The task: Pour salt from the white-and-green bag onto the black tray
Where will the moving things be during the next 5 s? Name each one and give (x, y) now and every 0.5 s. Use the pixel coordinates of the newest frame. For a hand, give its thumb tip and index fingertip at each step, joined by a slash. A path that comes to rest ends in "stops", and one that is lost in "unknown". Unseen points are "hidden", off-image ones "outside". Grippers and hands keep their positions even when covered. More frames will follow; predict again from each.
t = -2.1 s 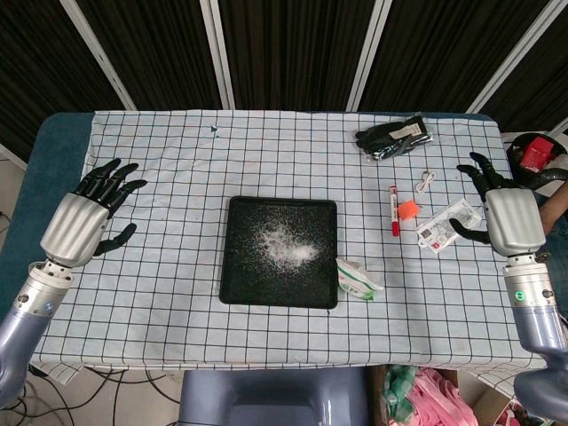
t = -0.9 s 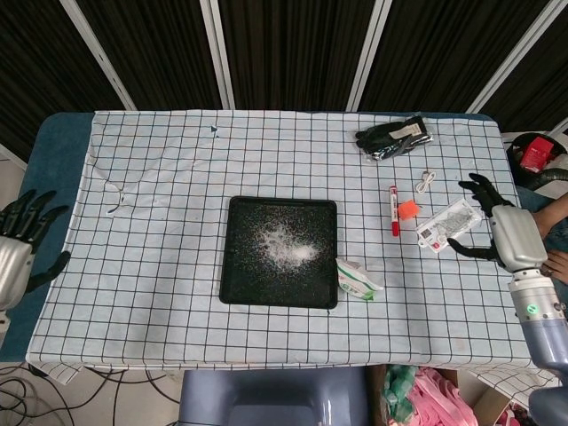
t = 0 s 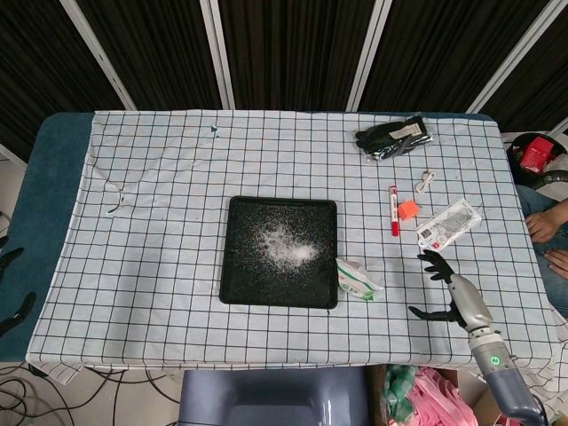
white-and-green salt bag: (357, 279) (357, 279) (357, 279) (357, 278) (358, 276) (364, 270) (377, 259) (372, 255) (353, 251) (341, 247) (330, 244)
left robot hand: (34, 294)/(23, 249) (28, 291)/(16, 248) (25, 290)/(12, 246) (23, 290)/(10, 246) (23, 291)/(9, 246) (22, 291)/(9, 246) (24, 292)/(13, 247) (25, 295)/(16, 249) (21, 295)/(11, 249) (20, 294)/(8, 248) (18, 293)/(6, 248)
right robot hand: (409, 308)/(418, 256) (368, 300)/(376, 252) (352, 297)/(360, 250) (345, 293)/(351, 254) (344, 287)/(350, 258) (352, 280)/(358, 251) (368, 270)/(367, 240) (369, 267)/(360, 237) (354, 262)/(341, 233) (347, 258)/(334, 228) (339, 253)/(326, 225)

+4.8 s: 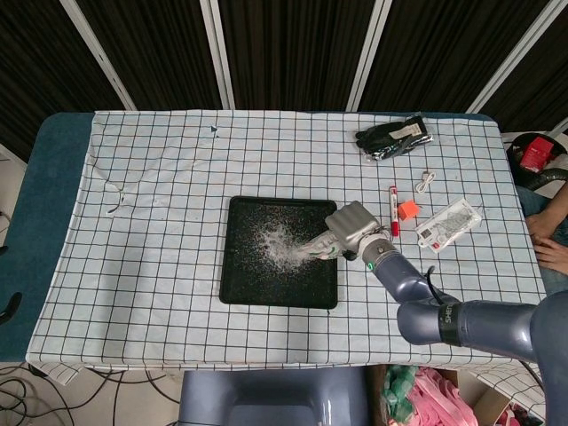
white-and-green salt bag: (332, 244) (328, 243) (323, 243) (323, 243) (327, 242) (326, 243) (316, 251) (330, 245) (361, 245) (366, 249) (358, 255)
right robot hand: (342, 254)/(328, 226) (334, 250)/(322, 222) (328, 248)/(318, 221) (328, 248)/(318, 221) (331, 247)/(321, 220) (331, 249)/(320, 221) (324, 257)/(312, 230) (327, 253)/(327, 223) (354, 253)/(357, 224) (358, 255)/(363, 229) (350, 261)/(356, 235)

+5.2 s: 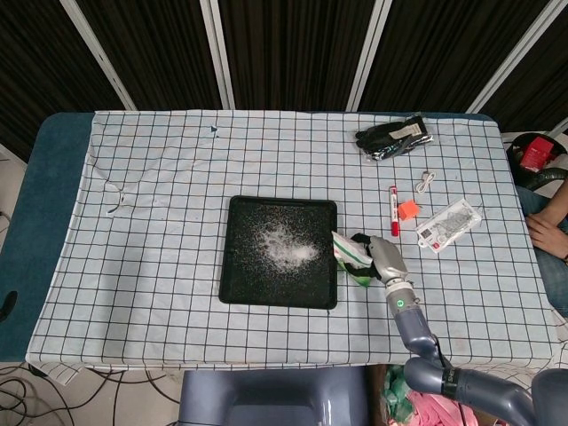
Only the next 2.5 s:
white-and-green salt bag: (353, 257) (351, 262) (344, 266) stops
left robot hand: (14, 292)/(0, 247) (14, 292)/(0, 247) (13, 291)/(0, 247) (13, 291)/(0, 247) (17, 294)/(2, 248) (30, 295)/(17, 248)
right robot hand: (345, 264)/(351, 238) (341, 272)/(344, 238) (342, 285)/(344, 247) (361, 286)/(362, 246) (430, 283)/(428, 236) (493, 290)/(494, 241)

